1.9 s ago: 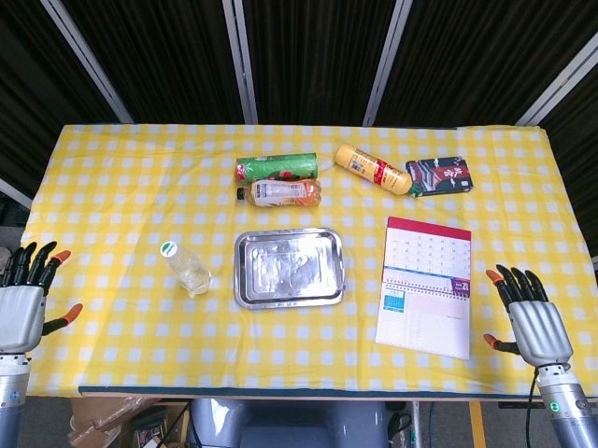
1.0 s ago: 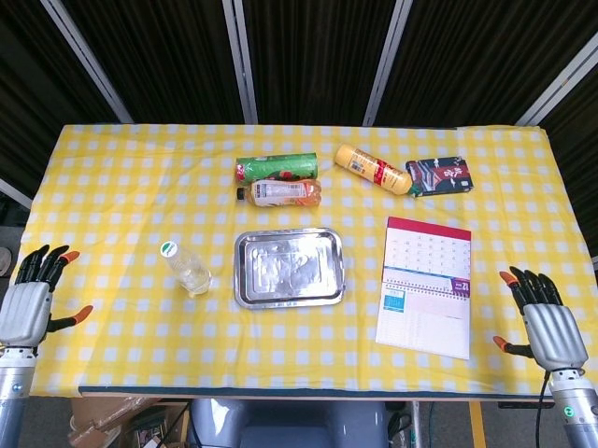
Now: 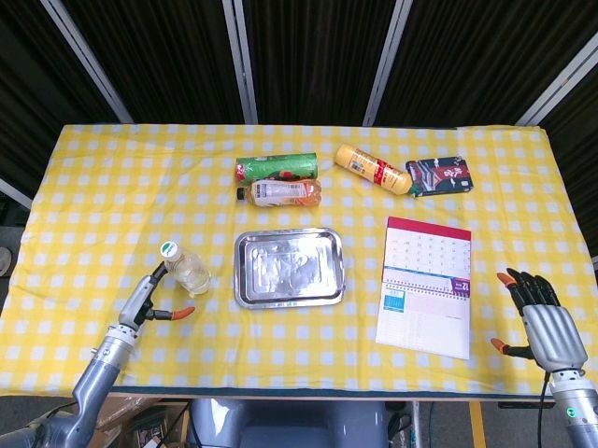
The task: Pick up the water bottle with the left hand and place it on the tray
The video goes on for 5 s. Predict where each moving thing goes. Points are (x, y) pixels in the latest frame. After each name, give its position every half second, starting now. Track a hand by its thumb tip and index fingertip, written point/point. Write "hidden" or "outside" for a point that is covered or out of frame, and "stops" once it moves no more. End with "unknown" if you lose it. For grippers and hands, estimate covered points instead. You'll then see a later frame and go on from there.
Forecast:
clear water bottle: (187, 270) (192, 269) (187, 268) (171, 259) (189, 251) (188, 245) (167, 246) (178, 248) (176, 244) (148, 248) (192, 249)
left robot hand: (194, 308)/(182, 252) (209, 296)/(200, 246) (206, 274)/(204, 256) (192, 265)/(191, 247) (216, 260)/(215, 237) (216, 255)/(216, 231) (192, 254)/(190, 236) (204, 257)/(204, 237) (208, 256)/(209, 229) (173, 256)/(173, 237) (213, 257)/(214, 239)

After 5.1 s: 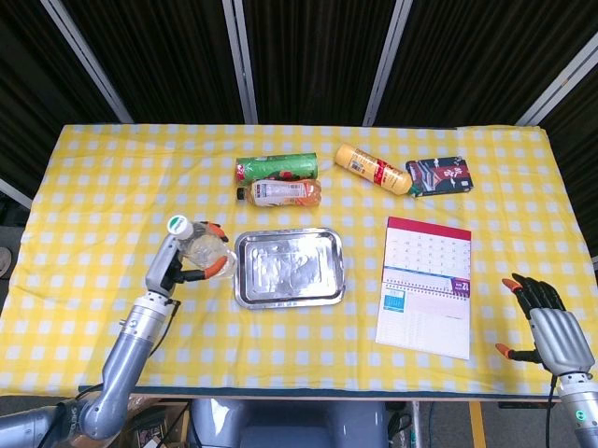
clear water bottle: (205, 249) (255, 254) (136, 232) (174, 241) (223, 252) (194, 247) (180, 245) (254, 251) (282, 252) (290, 259) (293, 264)
left robot hand: (225, 258)/(226, 239) (278, 265)/(278, 244) (165, 240)/(163, 220) (199, 250)/(199, 231) (246, 263)/(245, 242) (216, 257)/(215, 237) (202, 253)/(200, 235) (273, 261)/(270, 240) (301, 260)/(294, 239) (308, 268)/(302, 241) (311, 279)/(306, 238)

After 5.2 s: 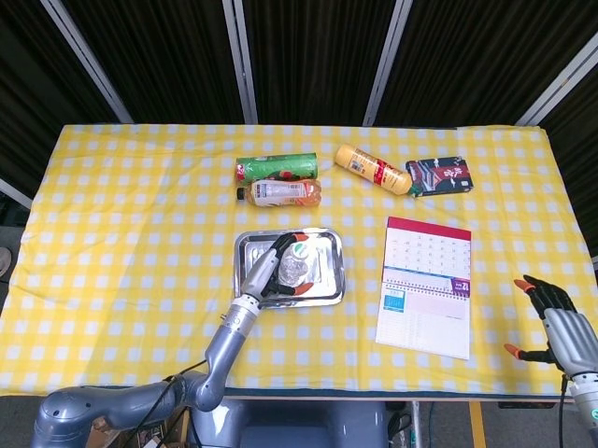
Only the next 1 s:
left robot hand: (312, 284)/(307, 237) (299, 287)/(291, 225) (182, 286)/(174, 231)

